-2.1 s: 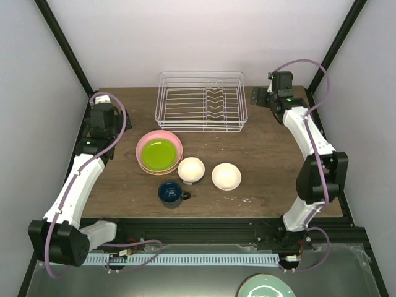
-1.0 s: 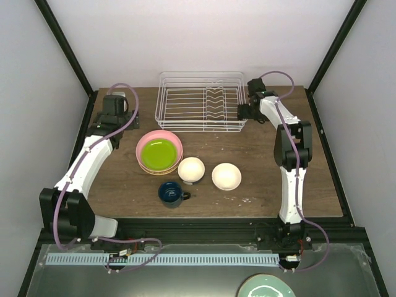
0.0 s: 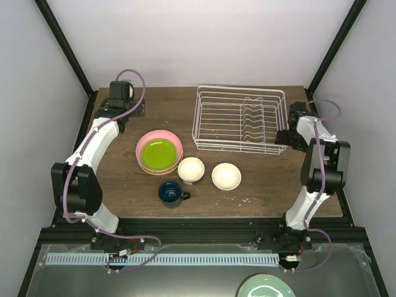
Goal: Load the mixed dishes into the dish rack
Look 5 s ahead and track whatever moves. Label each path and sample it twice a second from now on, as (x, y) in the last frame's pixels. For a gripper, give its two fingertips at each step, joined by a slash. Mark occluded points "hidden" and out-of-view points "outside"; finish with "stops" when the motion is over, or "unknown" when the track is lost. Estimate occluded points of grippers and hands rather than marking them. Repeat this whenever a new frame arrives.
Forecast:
white wire dish rack: (241, 120) (252, 127) (256, 129) stops
lime green plate: (158, 154) (158, 154) (158, 154) (158, 154) (158, 154) (158, 154) (158, 154) (159, 154) (164, 154) (161, 147) (157, 132)
robot's left gripper: (116, 103)/(140, 104) (120, 107)/(144, 107) (120, 108)/(143, 108) (121, 109)/(144, 108) (128, 126)/(150, 126) (137, 147)/(158, 147) (141, 150)/(160, 150) (143, 149)/(161, 149) (149, 155)/(154, 155) (148, 151)/(149, 151) (139, 129)/(140, 129)
robot's right gripper: (281, 146)/(303, 151) (298, 155)/(320, 162) (299, 154)/(321, 161) (305, 132)/(328, 140) (283, 95)/(308, 101) (253, 96)/(275, 99) (251, 99)/(273, 102) (252, 100)/(274, 103) (250, 100)/(272, 102) (244, 99)/(266, 99) (225, 106)/(242, 106)

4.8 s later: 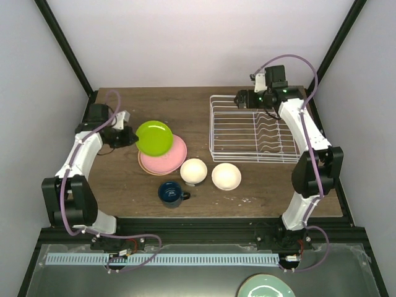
lime green plate: (154, 138) (164, 118) (176, 119) (178, 118) (202, 106) (243, 93) (267, 90) hidden (270, 106) (269, 114) (269, 114)
robot's left gripper: (138, 139)/(138, 139) (147, 121)/(148, 121) (158, 120)/(159, 120) (159, 119)/(162, 118) (141, 109)/(154, 106) (135, 108)/(148, 103) (134, 109)/(148, 105) (134, 110)/(148, 106) (134, 111)/(148, 106) (134, 113)/(148, 107) (134, 115)/(149, 109)
robot's right gripper: (234, 101)/(254, 101) (201, 109)/(211, 107) (186, 118)/(193, 116) (188, 117)/(188, 117) (203, 106)/(203, 106) (257, 79)/(257, 78) (273, 85)/(273, 85) (275, 91)/(275, 91) (271, 101)/(271, 101) (270, 109)/(271, 106) (270, 120)/(274, 103)

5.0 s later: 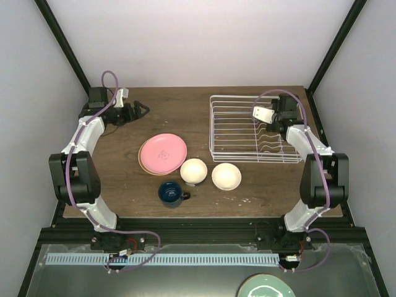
teal and white bowl: (194, 172) (194, 172) (194, 172) (194, 172) (194, 172) (194, 172) (201, 173) (197, 173) (184, 151) (184, 136) (188, 130)
robot's left gripper: (135, 116)/(149, 110) (153, 126)/(169, 124) (175, 142)/(190, 152) (183, 148)/(194, 164) (189, 155)/(198, 171) (193, 158)/(200, 170) (197, 163)/(197, 164) (193, 165)/(194, 166) (176, 139)/(177, 140) (176, 123)/(178, 124) (180, 121)/(181, 122)
robot's right gripper: (270, 122)/(274, 103) (252, 132)/(261, 110) (233, 91)/(251, 81) (233, 100)/(252, 91) (236, 108)/(255, 99) (238, 110)/(258, 100) (238, 111)/(257, 101) (234, 114)/(253, 105) (221, 118)/(235, 114) (210, 123)/(216, 127) (197, 126)/(203, 130)

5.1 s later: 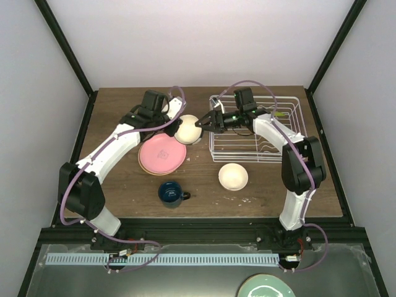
teal and white bowl: (188, 130) (189, 130) (189, 129) (189, 126) (198, 122) (224, 106) (234, 117) (227, 128) (227, 131) stops
robot's left gripper: (180, 121)/(182, 122) (181, 121)/(182, 122) (182, 121)/(183, 122) (175, 119)/(191, 131) (156, 102)/(175, 112) (144, 98)/(164, 106) (145, 102)/(164, 109) stops
robot's right gripper: (196, 125)/(201, 129) (190, 131)/(194, 133) (191, 132)/(194, 134) (189, 126)/(193, 126) (196, 127)/(205, 125) (220, 107)/(234, 102) (237, 116)/(249, 108) (230, 124)/(238, 114) (230, 122)/(237, 112) (227, 127)/(239, 111) (226, 130)/(240, 114)

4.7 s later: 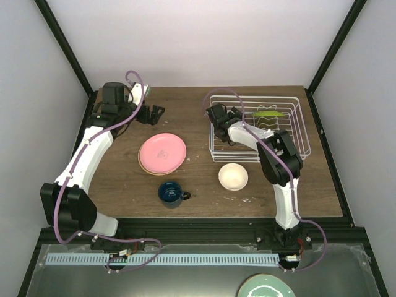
teal and white bowl: (227, 132) (227, 132) (227, 132) (227, 132) (227, 132) (226, 132) (226, 130) (225, 128) (225, 123) (225, 119) (225, 119)
robot's left gripper: (145, 102)/(164, 109) (147, 103)/(165, 110) (149, 107)/(168, 114) (176, 108)/(193, 120) (177, 103)/(195, 115) (177, 104)/(194, 116) (173, 105)/(191, 117) (170, 105)/(188, 116) (171, 106)/(189, 117) (189, 126)/(203, 141) (210, 150)/(222, 167)
robot's right gripper: (227, 129)/(239, 114) (226, 129)/(242, 114) (223, 125)/(241, 112) (233, 98)/(256, 94) (239, 131)/(260, 128) (230, 141)/(250, 137) (224, 143)/(243, 138) (224, 141)/(243, 136) (224, 128)/(243, 123) (239, 114)/(261, 113) (269, 102)/(290, 110)

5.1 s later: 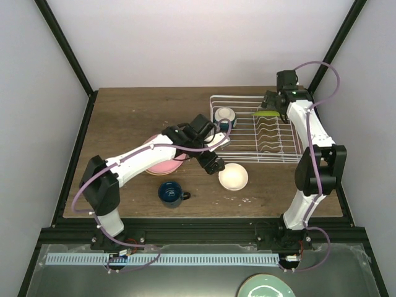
white bowl: (233, 176) (233, 176) (234, 177) (236, 178) (233, 187) (235, 178) (225, 152) (209, 121) (204, 112) stops
robot's left gripper: (211, 152)/(224, 169) (217, 169)/(228, 181) (221, 170)/(232, 181) (223, 174)/(229, 181) (227, 178)/(228, 179) (232, 173)/(233, 174) (207, 127)/(209, 128) (196, 106)/(198, 107) stops
robot's right gripper: (269, 102)/(290, 110) (273, 104)/(296, 112) (276, 107)/(299, 114) (276, 111)/(299, 118) (276, 112)/(299, 119) (270, 109)/(293, 114) (251, 109)/(270, 114) (234, 109)/(245, 113) (226, 115)/(235, 121) (221, 119)/(229, 124) (216, 118)/(224, 123)

